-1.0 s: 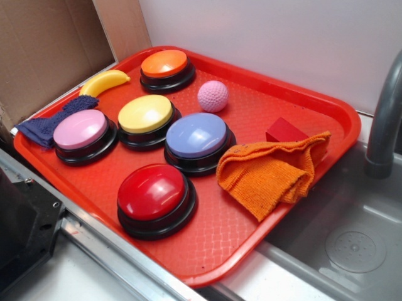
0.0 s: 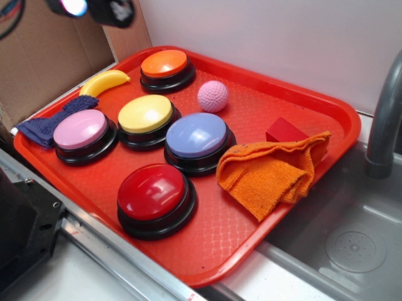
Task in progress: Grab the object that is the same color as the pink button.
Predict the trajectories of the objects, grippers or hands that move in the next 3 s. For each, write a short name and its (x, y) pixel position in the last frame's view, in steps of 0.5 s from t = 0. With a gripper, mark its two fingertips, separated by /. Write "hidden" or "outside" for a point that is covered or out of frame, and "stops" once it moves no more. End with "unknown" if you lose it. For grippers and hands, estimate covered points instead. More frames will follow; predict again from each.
pink golf ball: (213, 97) (213, 97) (213, 97) (212, 97) (199, 75) (182, 47) (166, 19)
robot's right gripper: (77, 14)/(117, 20) (144, 55)/(186, 57) (181, 81)/(223, 85) (193, 92)/(233, 100) (200, 97)/(229, 103) (195, 78)/(219, 84) (167, 27)/(191, 31)

